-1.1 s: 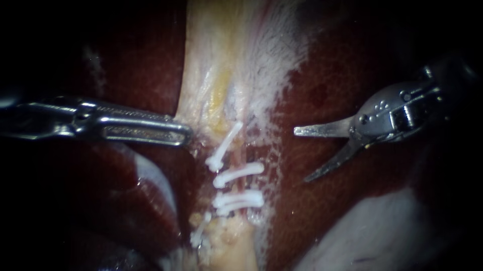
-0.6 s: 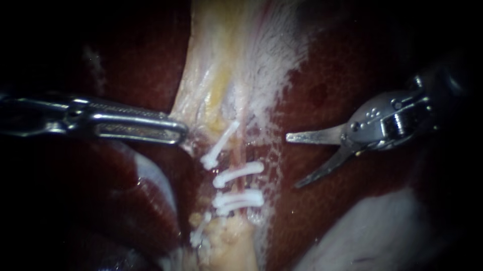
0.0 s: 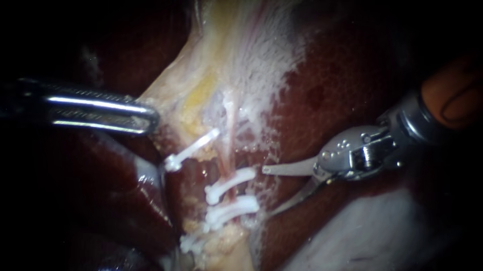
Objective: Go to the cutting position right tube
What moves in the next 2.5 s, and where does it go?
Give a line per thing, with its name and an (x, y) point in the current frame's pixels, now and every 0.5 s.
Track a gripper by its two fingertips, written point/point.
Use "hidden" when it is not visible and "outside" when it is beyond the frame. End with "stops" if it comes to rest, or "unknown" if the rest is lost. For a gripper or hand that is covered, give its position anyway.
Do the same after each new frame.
right gripper: (263, 170)/(267, 216) (247, 175)/(254, 217) (232, 182)/(239, 213) (221, 189)/(223, 210) (215, 193)/(212, 211) (213, 193)/(211, 210)

